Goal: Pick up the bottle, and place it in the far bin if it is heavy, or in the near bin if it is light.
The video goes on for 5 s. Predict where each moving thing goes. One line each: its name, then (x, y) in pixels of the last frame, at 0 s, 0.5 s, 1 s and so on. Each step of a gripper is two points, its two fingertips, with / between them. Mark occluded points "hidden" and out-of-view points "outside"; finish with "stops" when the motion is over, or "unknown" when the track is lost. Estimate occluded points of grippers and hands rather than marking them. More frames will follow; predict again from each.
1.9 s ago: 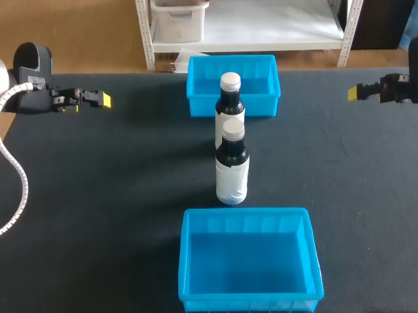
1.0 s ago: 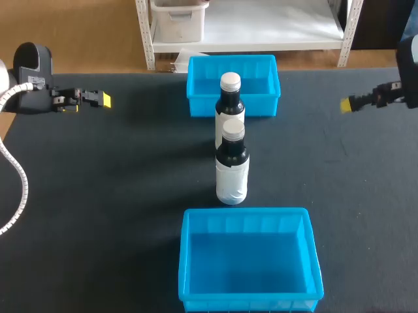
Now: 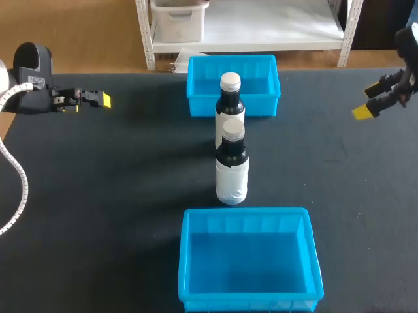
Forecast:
dark bottle with white label and cap: (233, 164) (233, 164) (233, 164) (233, 164) (233, 164) (233, 164) (233, 164) (233, 164) (232, 164) (238, 160) (256, 146)
robot's right gripper: (356, 115)/(366, 96) (345, 131)/(347, 108) (313, 149)/(312, 119) (278, 152)/(274, 121) (254, 160)/(248, 128) (238, 159)/(233, 129) (226, 161)/(223, 130) (226, 159)/(222, 130) (227, 154)/(225, 135) (225, 152)/(223, 138) (244, 133)/(244, 119)

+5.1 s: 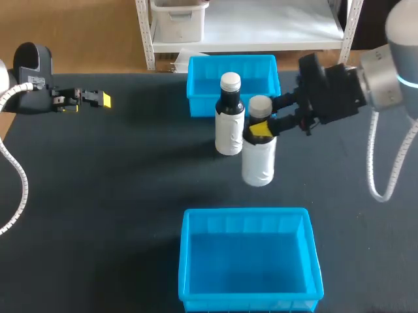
dark bottle with white label and cap: (259, 143) (272, 147) (285, 150) (262, 174) (230, 203) (205, 226) (207, 219) (214, 217) (222, 220) (224, 223) (225, 224)
robot's right gripper: (252, 130)/(252, 116) (283, 120)/(285, 105) (287, 130)/(286, 113) (258, 156)/(253, 138) (228, 197)/(219, 179) (197, 216)/(188, 199) (198, 208)/(190, 192) (209, 206)/(202, 190) (216, 211)/(209, 194) (222, 219)/(210, 195) (248, 208)/(230, 175)

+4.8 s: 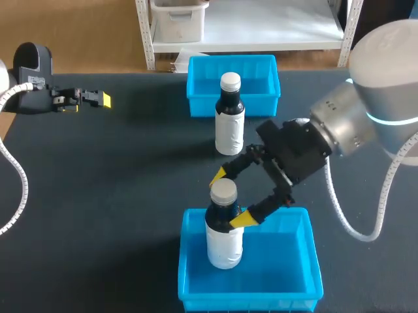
dark bottle with white label and cap: (230, 116) (230, 116) (230, 116) (230, 116) (230, 116) (230, 116) (234, 115) (255, 111) (276, 107) (303, 104) (324, 112)
robot's right gripper: (230, 223)/(212, 188) (288, 168)/(273, 139) (286, 135)/(282, 107) (265, 116)/(261, 89) (245, 108)/(241, 85) (231, 108)/(226, 86) (226, 106)/(223, 91) (229, 100)/(226, 90) (258, 92)/(256, 81) (300, 88)/(298, 77) (325, 92)/(320, 79)

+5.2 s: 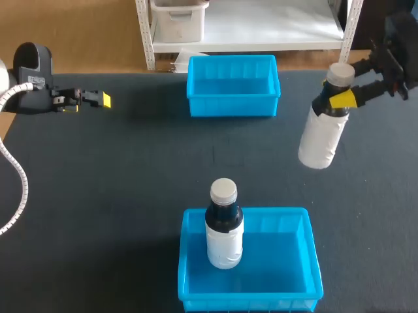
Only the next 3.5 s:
dark bottle with white label and cap: (327, 118) (323, 143) (302, 183) (291, 209) (282, 218) (274, 222) stops
robot's right gripper: (329, 102)/(323, 88) (328, 129)/(317, 112) (305, 171)/(292, 153) (294, 196)/(280, 180) (286, 208)/(272, 192) (276, 213)/(262, 197) (279, 220)/(257, 192) (298, 208)/(274, 176)

